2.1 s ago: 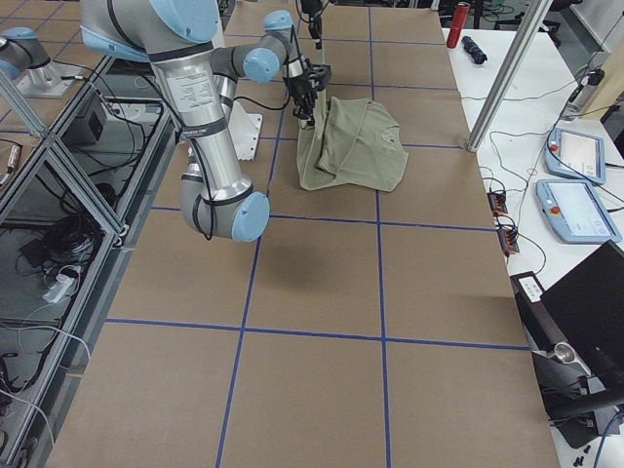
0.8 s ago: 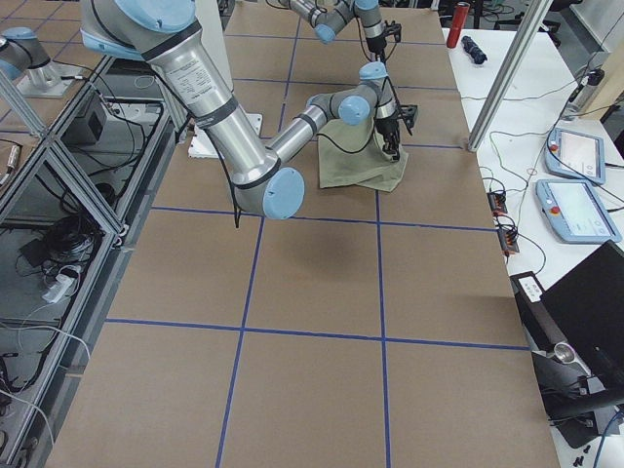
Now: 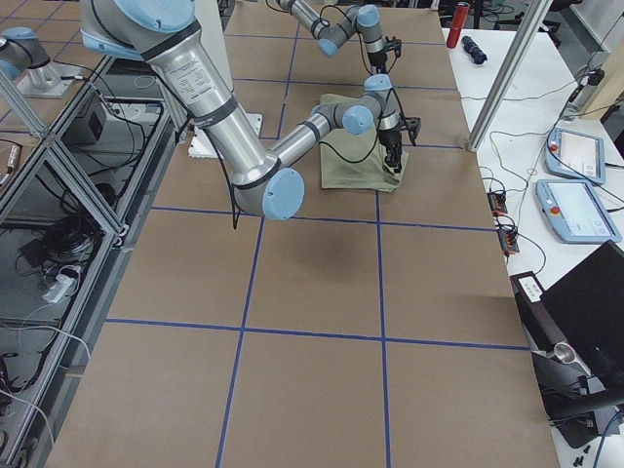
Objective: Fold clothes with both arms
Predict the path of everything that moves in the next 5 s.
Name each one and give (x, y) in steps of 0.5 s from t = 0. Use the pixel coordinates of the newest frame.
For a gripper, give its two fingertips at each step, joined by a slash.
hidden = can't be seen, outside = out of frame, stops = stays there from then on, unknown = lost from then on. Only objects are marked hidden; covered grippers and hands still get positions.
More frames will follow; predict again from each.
olive green shirt: (361, 145) (361, 145) (361, 145) (361, 145) (361, 144) (364, 134) (368, 123) (377, 118) (386, 114) (393, 111) (393, 111)
robot's left gripper: (385, 87)/(385, 90) (373, 78)/(370, 88) (342, 85)/(340, 93) (328, 96)/(327, 103) (326, 102)/(326, 103) (334, 92)/(334, 92) (371, 75)/(371, 75) (413, 75)/(413, 75) (423, 69)/(422, 73) (415, 55)/(411, 66) (410, 54)/(405, 65)
robot's right gripper: (398, 171)/(398, 172) (398, 158)/(397, 171) (393, 154)/(394, 171) (393, 153)/(393, 170) (393, 153)/(393, 171) (393, 154)/(393, 171) (392, 154)/(392, 172) (392, 154)/(392, 172) (388, 146)/(388, 164) (394, 124)/(391, 140) (389, 125)/(387, 135)

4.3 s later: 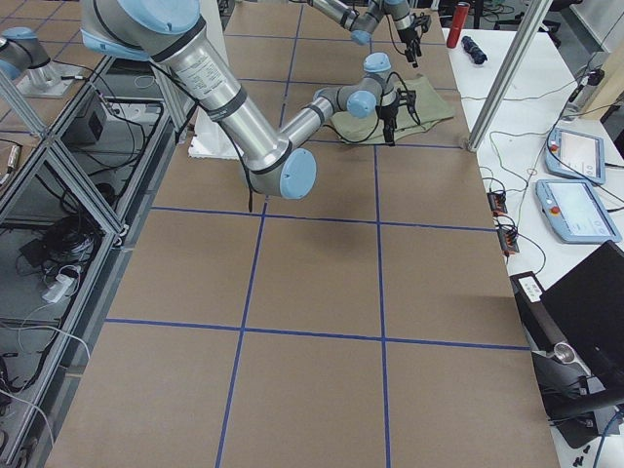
olive green shirt: (393, 111) (393, 111) (393, 111) (393, 111) (393, 111) (393, 111) (393, 111) (378, 124) (363, 137) (359, 141) (355, 146)
robot's left gripper: (419, 60)/(416, 69) (411, 54)/(406, 65) (409, 55)/(404, 66) (408, 57)/(403, 67) (407, 57)/(402, 68) (407, 57)/(402, 68) (406, 57)/(401, 67) (406, 58)/(401, 68) stops
robot's right gripper: (394, 130)/(392, 147) (390, 122)/(388, 134) (386, 130)/(384, 139) (383, 135)/(381, 143) (381, 138)/(380, 145) (380, 141)/(380, 145) (379, 139)/(379, 140) (360, 147)/(360, 147) (327, 156)/(327, 156) (321, 161)/(320, 166) (324, 145)/(324, 159)

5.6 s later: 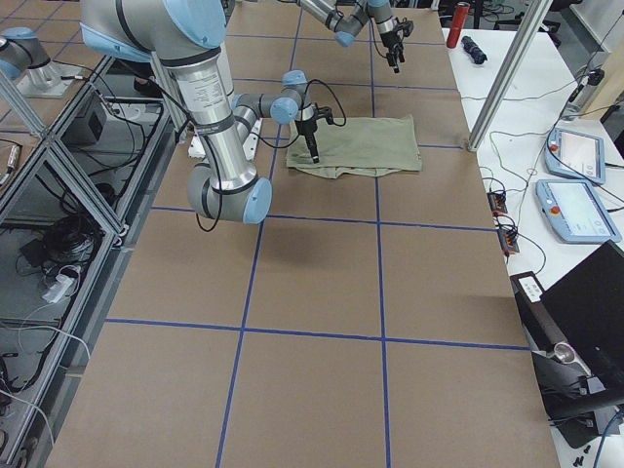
robot's right gripper: (314, 154)/(316, 163) (310, 158)/(312, 164) (308, 159)/(309, 163) (303, 159)/(305, 163) (302, 161)/(304, 164) (305, 163)/(305, 164) (307, 162)/(307, 162) (305, 171)/(305, 171) (303, 172)/(302, 177) (316, 151)/(317, 163) (334, 152)/(338, 163)

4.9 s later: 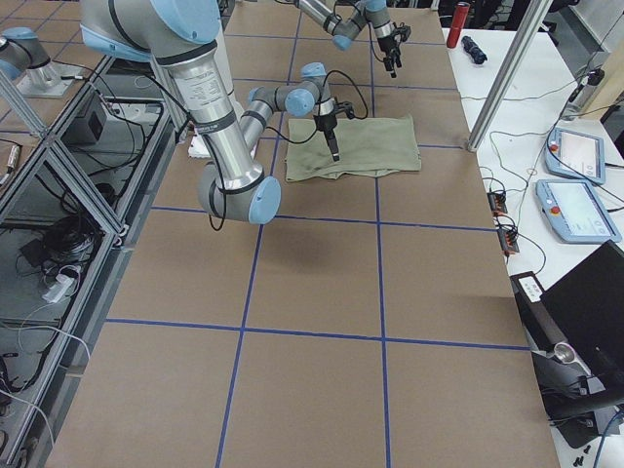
robot's right gripper: (332, 150)/(336, 161) (336, 160)/(340, 171) (337, 168)/(342, 178) (344, 184)/(350, 192) (354, 183)/(359, 193) (368, 151)/(373, 162) (373, 154)/(378, 165) (371, 163)/(377, 175) (370, 173)/(377, 183) (380, 186)/(388, 196) (388, 186)/(396, 197)

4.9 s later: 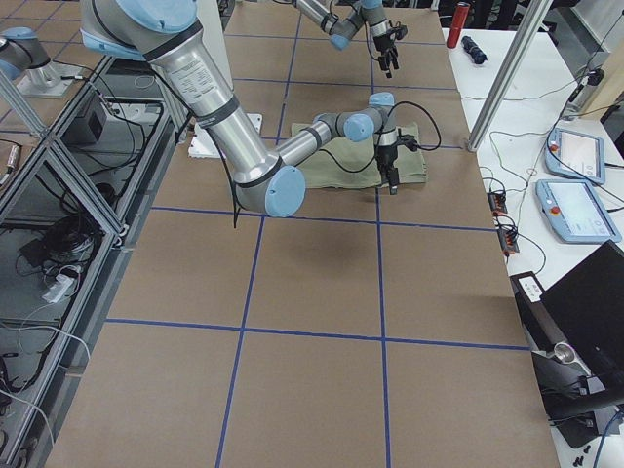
robot's left gripper: (395, 72)/(388, 80) (390, 70)/(385, 77) (360, 71)/(357, 75) (324, 97)/(325, 100) (302, 115)/(305, 119) (298, 121)/(301, 124) (298, 124)/(301, 127) stops
robot's right gripper: (387, 186)/(395, 197) (393, 171)/(399, 186) (375, 158)/(375, 179) (351, 150)/(345, 172) (345, 145)/(338, 168) (345, 144)/(339, 167) (345, 144)/(339, 166) (345, 144)/(339, 166) (345, 145)/(338, 167) (338, 139)/(328, 159) (319, 141)/(306, 158)

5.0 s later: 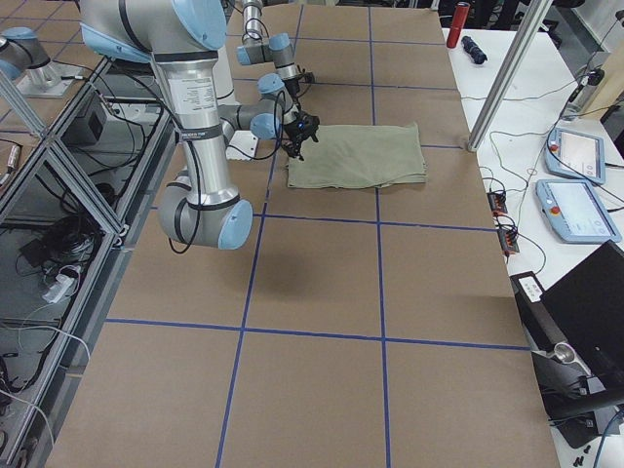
olive green shirt: (357, 155) (357, 155) (357, 155) (357, 155) (358, 155) (358, 154) (351, 150) (332, 141) (323, 137) (328, 141) (333, 145)
robot's left gripper: (299, 126)/(299, 126) (299, 126)/(299, 126) (299, 126)/(299, 126) (299, 126)/(299, 126) (299, 126)/(299, 126) (299, 126)/(299, 126) (296, 110)/(296, 110) (288, 75)/(288, 75) (294, 77)/(294, 77) (323, 94)/(324, 94) (345, 104)/(345, 104)
robot's right gripper: (317, 142)/(304, 159) (307, 158)/(294, 174) (302, 164)/(289, 179) (301, 165)/(289, 180) (302, 163)/(291, 177) (303, 162)/(299, 167) (302, 148)/(301, 149) (286, 114)/(285, 115) (290, 110)/(289, 111) (320, 127)/(318, 128) (338, 136)/(337, 137)

